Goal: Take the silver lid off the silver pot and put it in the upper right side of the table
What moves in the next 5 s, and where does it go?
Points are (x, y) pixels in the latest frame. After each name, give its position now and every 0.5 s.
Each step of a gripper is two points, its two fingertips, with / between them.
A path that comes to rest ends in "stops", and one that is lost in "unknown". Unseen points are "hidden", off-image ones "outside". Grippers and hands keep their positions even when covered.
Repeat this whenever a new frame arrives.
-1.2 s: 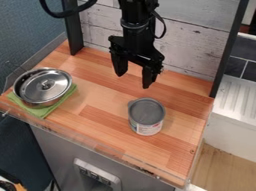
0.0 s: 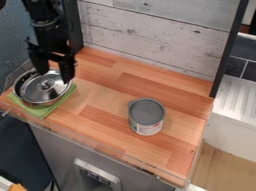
silver pot lid: (46, 86) (44, 86) (43, 85) (53, 76) (71, 61) (134, 67) (173, 88) (176, 95) stops
black robot gripper: (43, 74)/(66, 83) (29, 83)/(48, 89) (31, 87)/(41, 91) (43, 77)/(51, 81) (62, 61)/(69, 65) (124, 68)/(132, 71) (162, 88)/(169, 92) (161, 88)/(176, 98) (156, 78)/(178, 94) (154, 75)/(178, 91) (154, 75)/(178, 91)

